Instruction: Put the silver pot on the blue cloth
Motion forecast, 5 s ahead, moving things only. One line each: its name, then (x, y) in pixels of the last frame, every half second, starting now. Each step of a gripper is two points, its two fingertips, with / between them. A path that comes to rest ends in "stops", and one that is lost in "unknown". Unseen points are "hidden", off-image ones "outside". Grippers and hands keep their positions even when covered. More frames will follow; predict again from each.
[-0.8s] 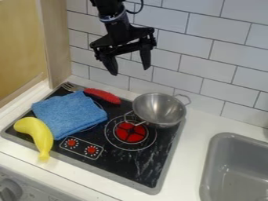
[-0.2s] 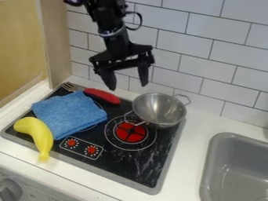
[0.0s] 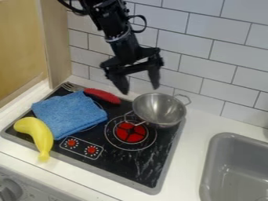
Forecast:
silver pot: (159, 110) (159, 110) (159, 110) (159, 110) (163, 109) (166, 107) (149, 103) (126, 100) (103, 96) (87, 92) (78, 97)
black robot gripper: (126, 94)/(156, 89) (120, 101)/(147, 95) (124, 106)/(147, 102) (129, 110)/(146, 109) (139, 111)/(147, 110) (146, 111)/(149, 110) (127, 108)/(131, 107) (104, 105)/(107, 104) (80, 102)/(84, 101) (64, 100)/(68, 98) (56, 104)/(60, 102)

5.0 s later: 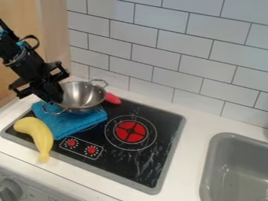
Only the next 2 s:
silver pot: (78, 97) (72, 97) (70, 102) (70, 104) (70, 104)
black robot gripper: (56, 104)/(60, 102) (51, 104)/(55, 102) (44, 108)/(58, 103) (37, 111)/(62, 101) (29, 93)/(58, 85)

